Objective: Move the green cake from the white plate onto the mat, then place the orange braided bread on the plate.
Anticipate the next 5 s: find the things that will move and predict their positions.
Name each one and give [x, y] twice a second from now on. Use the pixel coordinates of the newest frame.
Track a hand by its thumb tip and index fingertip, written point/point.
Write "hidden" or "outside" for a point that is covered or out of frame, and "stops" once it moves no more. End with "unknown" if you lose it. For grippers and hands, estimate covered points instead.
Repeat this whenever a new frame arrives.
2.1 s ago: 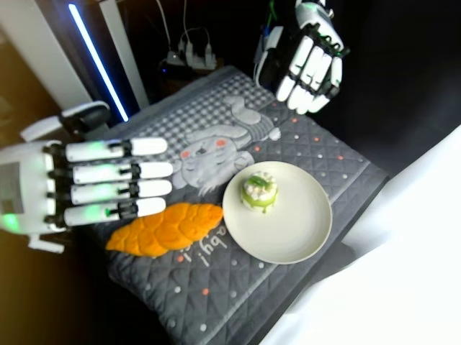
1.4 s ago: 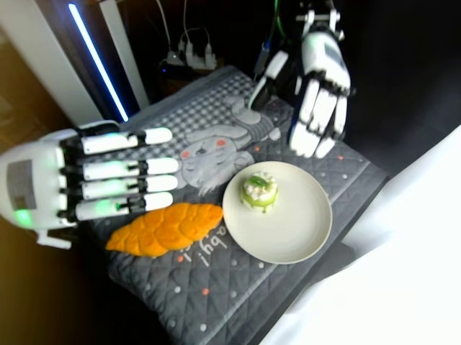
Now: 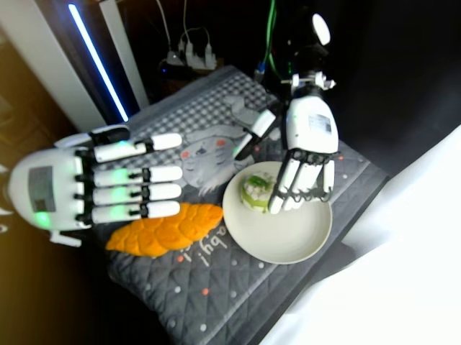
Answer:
green cake: [258, 192] [257, 191] [255, 190] [254, 188] [249, 162] [244, 136] [238, 122] [232, 128] [228, 133] stops
left robot hand: [128, 133]/[180, 139] [129, 132]/[181, 138] [130, 131]/[182, 137] [131, 129]/[183, 135] [132, 130]/[183, 136] [133, 130]/[184, 137] [133, 131]/[184, 140] [133, 130]/[184, 141] [131, 136]/[183, 148] [125, 152]/[180, 169] [122, 165]/[182, 188]
right robot hand: [237, 157]/[274, 211] [238, 162]/[268, 211] [240, 167]/[263, 211] [241, 172]/[257, 211] [236, 148]/[250, 183] [231, 123]/[243, 155] [225, 109]/[236, 139] [221, 112]/[232, 146] [221, 109]/[237, 148] [222, 97]/[251, 132] [226, 85]/[267, 114]

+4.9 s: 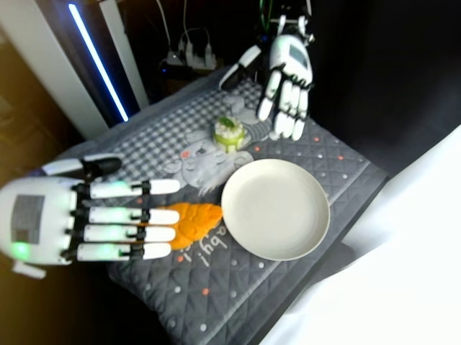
orange braided bread: [165, 229] [165, 229] [165, 229] [165, 229] [165, 229] [164, 228] [159, 214] [153, 191] [173, 171] [204, 163] [228, 180]
left robot hand: [120, 164]/[178, 185] [132, 170]/[200, 197] [142, 176]/[218, 207] [149, 182]/[222, 214] [146, 189]/[219, 217] [145, 200]/[214, 225] [143, 194]/[209, 216] [139, 177]/[204, 194] [158, 157]/[223, 172] [189, 150]/[252, 166] [216, 167]/[275, 185]
right robot hand: [223, 87]/[261, 119] [241, 78]/[289, 94] [255, 70]/[311, 73] [256, 65]/[315, 65] [254, 62]/[315, 64] [255, 62]/[315, 65] [256, 62]/[315, 65] [256, 62]/[315, 65] [254, 65]/[313, 72] [244, 74]/[296, 88] [239, 78]/[286, 96]

